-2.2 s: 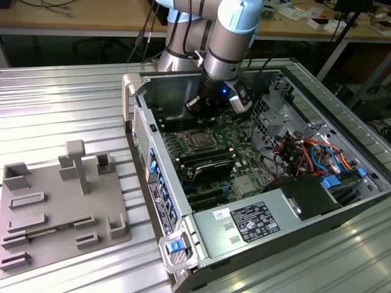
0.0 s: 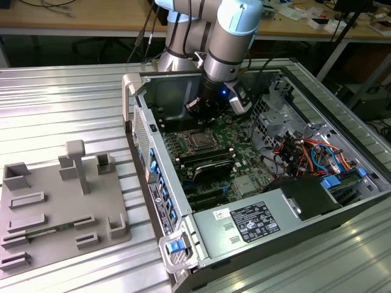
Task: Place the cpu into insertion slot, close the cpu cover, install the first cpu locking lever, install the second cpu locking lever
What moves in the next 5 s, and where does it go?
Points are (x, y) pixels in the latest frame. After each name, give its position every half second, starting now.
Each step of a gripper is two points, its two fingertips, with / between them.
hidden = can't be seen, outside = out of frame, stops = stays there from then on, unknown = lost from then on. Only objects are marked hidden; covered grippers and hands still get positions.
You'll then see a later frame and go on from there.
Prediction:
gripper: (204, 124)/(203, 124) (204, 122)/(204, 122) (204, 121)/(204, 122) (204, 121)/(204, 121) (204, 121)/(204, 121) (205, 122)/(204, 122) (206, 124)/(205, 124) (207, 126)/(206, 126) (210, 128)/(210, 128) (216, 128)/(216, 128) (217, 129)/(217, 129)

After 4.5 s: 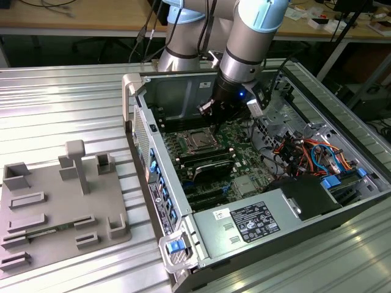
gripper: (216, 128)/(216, 128) (217, 129)/(217, 129) (218, 129)/(218, 129) (219, 131)/(219, 131) (220, 132)/(220, 132) (220, 135)/(220, 135) (216, 138)/(216, 138) stops

